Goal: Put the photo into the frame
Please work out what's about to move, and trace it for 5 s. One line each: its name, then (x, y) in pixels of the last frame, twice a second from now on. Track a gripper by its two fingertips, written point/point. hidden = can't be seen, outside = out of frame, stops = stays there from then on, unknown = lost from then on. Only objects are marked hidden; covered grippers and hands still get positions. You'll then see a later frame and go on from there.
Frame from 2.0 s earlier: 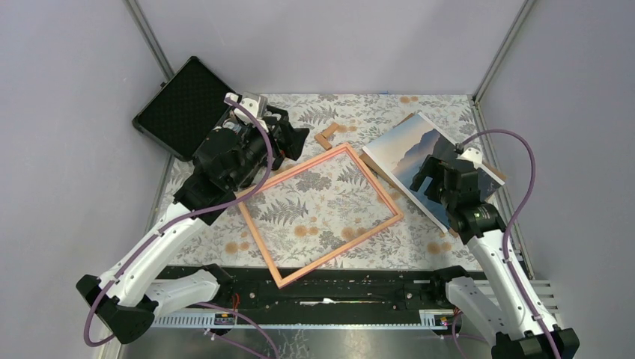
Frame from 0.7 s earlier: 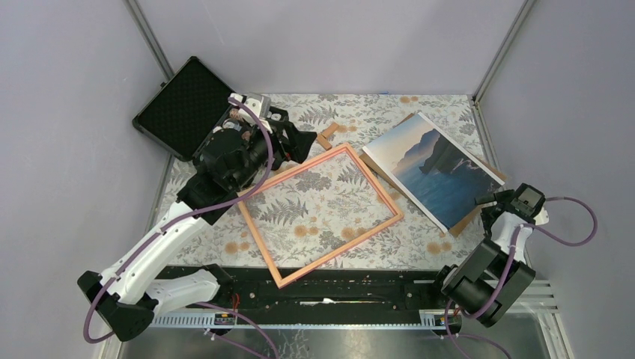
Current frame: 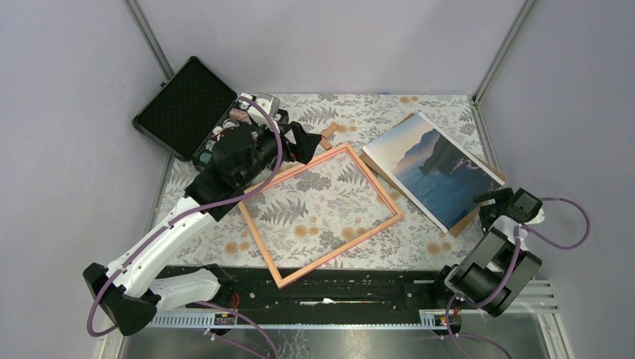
clear glazing sheet: (432, 168) (432, 168) (429, 165) (429, 163) (429, 159) stops
robot's left gripper: (292, 125)/(320, 135) (294, 127)/(322, 136) (295, 127)/(323, 137) (298, 129)/(325, 139) (300, 130)/(327, 140) (302, 131)/(328, 141) (330, 144)/(353, 151) (374, 188)/(390, 178) (403, 194)/(409, 178) (411, 193)/(415, 180) (418, 182)/(418, 181)
robot's right gripper: (476, 200)/(484, 225) (470, 193)/(477, 216) (462, 191)/(469, 211) (459, 185)/(463, 205) (464, 176)/(460, 195) (467, 173)/(462, 187) stops

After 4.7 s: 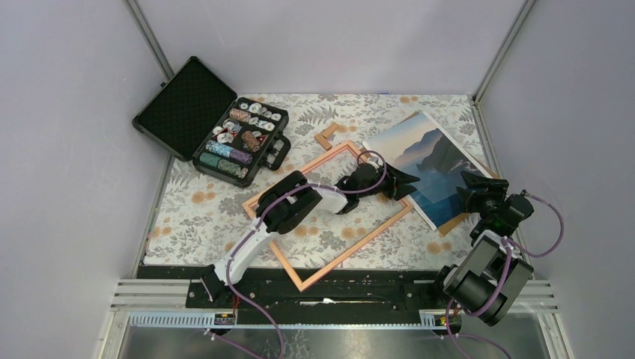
clear glazing sheet: (428, 156) (427, 155) (427, 155) (425, 154) (420, 151) (412, 148) (399, 145) (390, 145) (386, 150) (377, 161) (368, 172)
robot's left gripper: (417, 186)/(418, 178) (416, 181)/(416, 181) (409, 173)/(409, 173) (345, 185)/(345, 185) (303, 209)/(303, 209) (286, 212)/(295, 210) (272, 189)/(293, 186) (309, 151)/(331, 152) (317, 145)/(340, 149) (317, 149)/(340, 157) (318, 149)/(342, 157)
robot's right gripper: (463, 171)/(459, 186) (462, 171)/(462, 189) (450, 169)/(461, 187) (419, 169)/(436, 183) (405, 176)/(416, 192) (398, 154)/(404, 165) (387, 137)/(391, 146) (373, 138)/(375, 142) (377, 142)/(377, 142) (390, 163)/(390, 163) (399, 171)/(399, 171)

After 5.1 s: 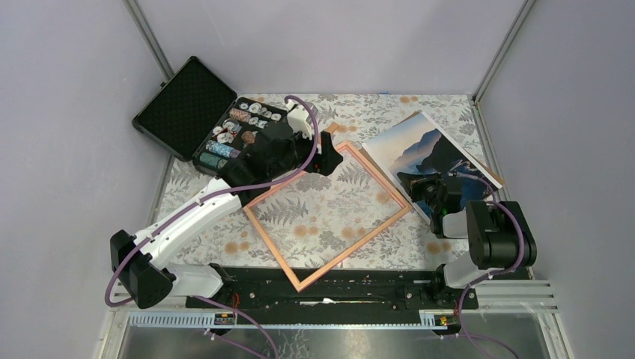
clear glazing sheet: (364, 177) (347, 190) (335, 199) (330, 203) (328, 206) (326, 207) (324, 208) (323, 209) stops
robot's right gripper: (400, 173)/(400, 173) (393, 178)/(393, 178) (389, 186)/(389, 186) (391, 190)/(391, 190) (392, 192)/(392, 192) (392, 195)/(392, 195) (390, 196)/(390, 196) (388, 197)/(388, 197) (386, 199)/(386, 199) (386, 203)/(386, 203) (385, 205)/(385, 205)

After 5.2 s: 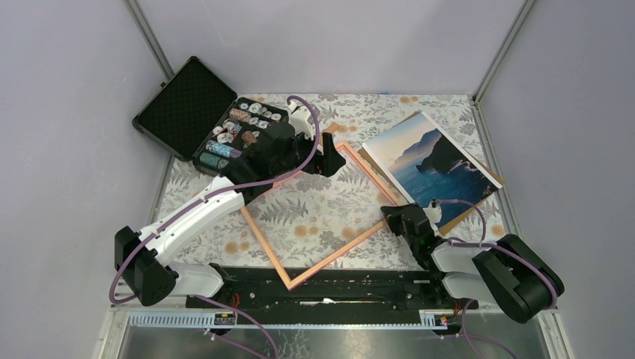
robot's right gripper: (383, 207)/(383, 208) (371, 196)/(382, 212) (377, 202)/(396, 218) (391, 196)/(415, 210) (423, 191)/(441, 211) (435, 205)/(445, 230) (432, 207)/(441, 231) (432, 200)/(438, 222) (438, 188)/(442, 209) (441, 195)/(440, 213) (441, 198)/(441, 203)

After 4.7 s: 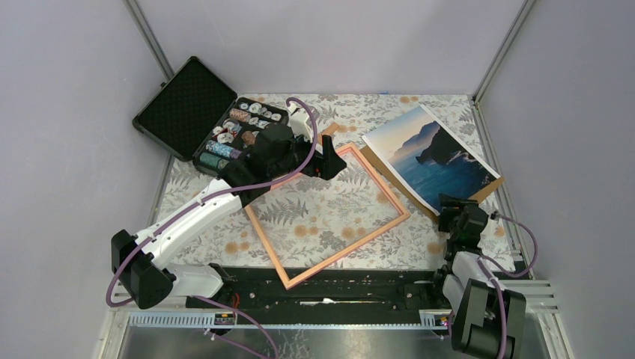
coastal landscape photo: (431, 159) (432, 157) (471, 155) (510, 153) (452, 132) (391, 146) (351, 178) (340, 188) (334, 194) (331, 197) (326, 202)
robot's left gripper: (324, 156)/(346, 164) (323, 156)/(345, 163) (323, 155)/(345, 162) (314, 149)/(338, 155) (295, 136)/(319, 141) (252, 120)/(279, 120) stops
robot's right gripper: (441, 194)/(440, 208) (444, 199)/(444, 199) (480, 164)/(480, 164) (494, 124)/(494, 124) (421, 97)/(421, 97) (343, 152)/(343, 152) (319, 212)/(319, 212) (308, 229)/(308, 229) (300, 234)/(300, 234) (297, 239)/(297, 239) (292, 247)/(292, 247)

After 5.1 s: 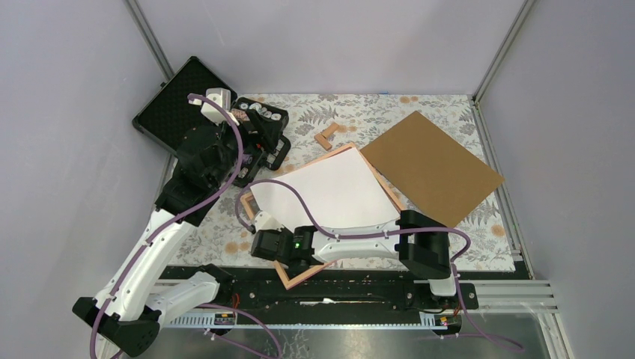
robot's left gripper: (253, 122)/(280, 121) (253, 121)/(280, 121) (254, 122)/(281, 121) (254, 122)/(282, 121) (255, 122)/(282, 121) (255, 122)/(282, 121) (255, 122)/(282, 121) (253, 122)/(280, 120) (255, 122)/(282, 121) (277, 131)/(305, 134) (289, 137)/(317, 143)
robot's right gripper: (291, 248)/(291, 248) (292, 251)/(292, 251) (293, 253)/(293, 253) (292, 255)/(292, 255) (294, 253)/(294, 253) (295, 257)/(301, 247) (295, 253)/(314, 229) (346, 218)/(373, 210) (448, 180)/(466, 202) (481, 184)/(494, 207) (485, 171)/(498, 193)

